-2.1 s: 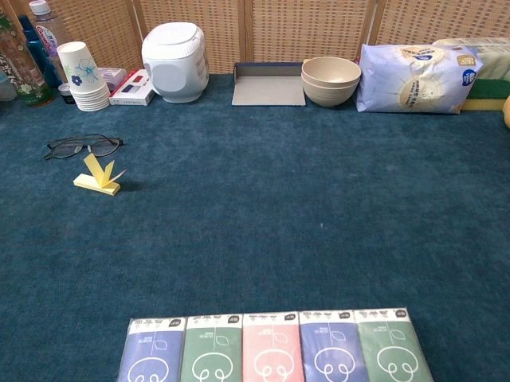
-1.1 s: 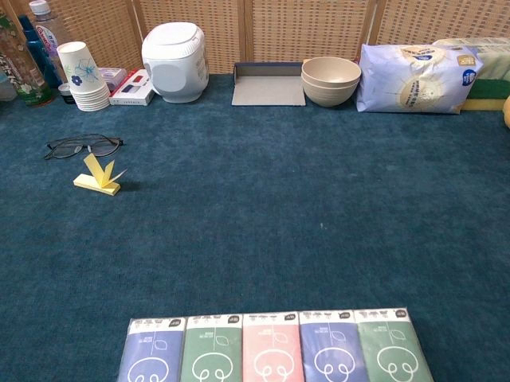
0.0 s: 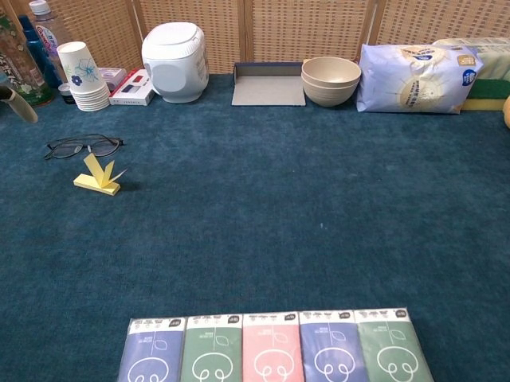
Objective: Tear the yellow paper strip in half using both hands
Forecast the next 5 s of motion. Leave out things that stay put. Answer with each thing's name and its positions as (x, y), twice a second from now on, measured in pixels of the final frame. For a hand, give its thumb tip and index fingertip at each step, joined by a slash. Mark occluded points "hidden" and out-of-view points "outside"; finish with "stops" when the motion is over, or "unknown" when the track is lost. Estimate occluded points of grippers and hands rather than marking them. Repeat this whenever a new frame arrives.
yellow sticky note pad: (96, 185) (96, 185) (96, 185) (96, 185) (96, 185) (97, 185) (99, 181) (106, 158) (116, 132) (144, 115) (158, 109)
yellow paper strip: (104, 177) (104, 177) (104, 177) (104, 177) (104, 177) (105, 177) (105, 174) (110, 149) (118, 119) (147, 101) (161, 94)
left robot hand: (0, 143)/(35, 121) (13, 158)/(41, 137) (46, 173)/(67, 150) (70, 181)/(86, 160) (80, 186)/(94, 162) (84, 188)/(96, 166) (87, 184)/(95, 166) (92, 161)/(101, 138) (101, 133)/(112, 105) (130, 114)/(144, 86) (142, 108)/(160, 77)
right robot hand: outside outside outside outside outside outside outside outside outside (402, 112)/(375, 29) (321, 129)/(298, 57)

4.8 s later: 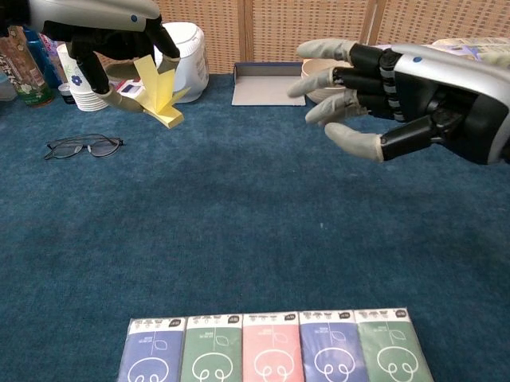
yellow sticky note pad: (159, 110) (158, 107) (174, 120) (189, 133) (200, 137) (204, 144) (203, 149) (206, 150) (202, 144) stops
yellow paper strip: (162, 95) (161, 93) (179, 106) (195, 121) (207, 125) (209, 133) (208, 138) (211, 139) (209, 134) (205, 135) (207, 138)
left robot hand: (143, 108)/(161, 78) (141, 107)/(159, 76) (158, 119)/(177, 89) (173, 132)/(194, 102) (184, 136)/(204, 106) (188, 142)/(207, 114) (187, 148)/(205, 119) (191, 146)/(208, 119) (187, 142)/(205, 113) (184, 143)/(199, 117) (184, 143)/(196, 126)
right robot hand: (326, 128)/(297, 51) (315, 130)/(298, 67) (274, 140)/(258, 93) (249, 145)/(231, 103) (229, 148)/(212, 105) (223, 151)/(205, 111) (225, 156)/(208, 115) (220, 162)/(203, 119) (223, 162)/(208, 118) (221, 162)/(206, 121) (219, 148)/(206, 129)

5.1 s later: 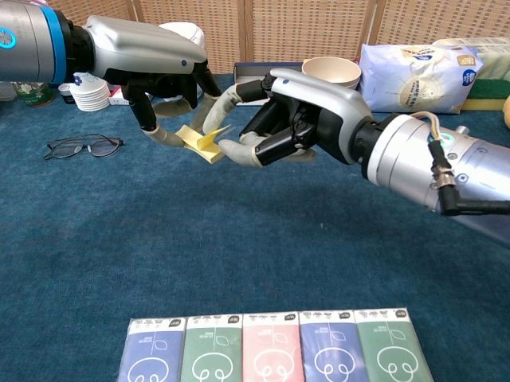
yellow sticky note pad: (200, 145) (202, 146) (206, 150) (206, 154) (206, 158) (204, 159) (190, 157) (172, 158) (175, 143) (185, 178) (186, 183)
yellow paper strip: (208, 139) (210, 139) (213, 141) (215, 142) (216, 145) (217, 144) (224, 142) (242, 145) (296, 155) (322, 220) (322, 220)
left robot hand: (184, 143)/(195, 128) (186, 145)/(196, 131) (189, 149)/(198, 134) (190, 152)/(200, 138) (191, 157)/(200, 143) (187, 162)/(197, 147) (175, 162)/(186, 147) (157, 158)/(167, 145) (159, 144)/(169, 131) (179, 138)/(214, 119) (153, 112)/(193, 79)
right robot hand: (219, 144)/(206, 131) (217, 141)/(206, 130) (215, 139)/(208, 132) (214, 139)/(210, 134) (214, 140)/(212, 134) (215, 140)/(213, 134) (224, 140)/(221, 133) (241, 136)/(238, 131) (292, 137)/(273, 115) (340, 115)/(327, 58) (372, 92)/(360, 33)

